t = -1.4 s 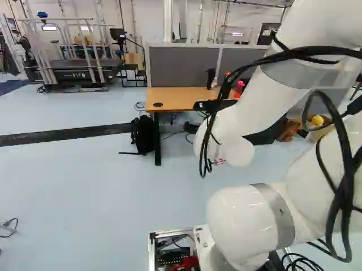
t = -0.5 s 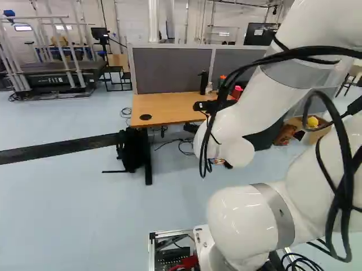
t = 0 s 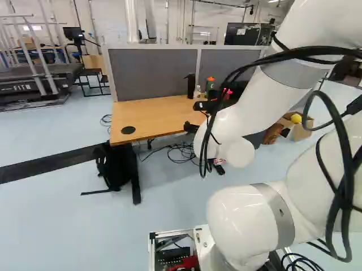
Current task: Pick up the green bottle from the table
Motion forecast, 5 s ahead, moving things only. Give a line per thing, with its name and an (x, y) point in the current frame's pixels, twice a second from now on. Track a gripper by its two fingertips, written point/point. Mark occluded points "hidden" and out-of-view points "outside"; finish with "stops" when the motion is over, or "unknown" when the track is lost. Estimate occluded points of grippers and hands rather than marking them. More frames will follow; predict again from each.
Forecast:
green bottle with orange cap: (210, 88) (199, 92) (187, 95) (176, 99) stops
robot's right gripper: (188, 125)/(212, 124) (188, 125)/(212, 124) (188, 125)/(212, 124) (188, 125)/(212, 124) (188, 125)/(212, 124) (188, 119)/(212, 118) (187, 109)/(210, 108) (186, 99)/(209, 99) (185, 92)/(207, 92) (184, 89)/(205, 90) (183, 89)/(204, 90)

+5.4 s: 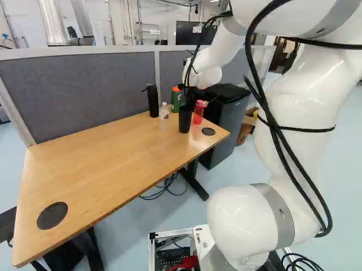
robot's right gripper: (183, 90)/(202, 91) (180, 93)/(200, 93) (178, 99)/(197, 98) (175, 97)/(193, 96) (172, 95)/(189, 95) (169, 95)/(186, 94) (169, 98)/(186, 97) (169, 97)/(186, 97) (173, 98)/(182, 98) (173, 96)/(182, 96) (173, 89)/(182, 89)

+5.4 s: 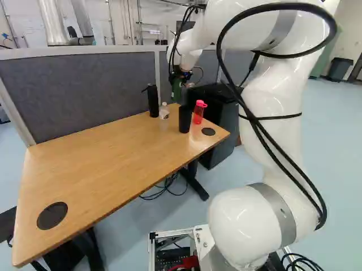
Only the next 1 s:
green bottle with orange cap: (177, 89) (178, 85) (178, 81)
robot's right gripper: (173, 85)/(182, 85) (174, 79)/(183, 79) (174, 76)/(185, 76)

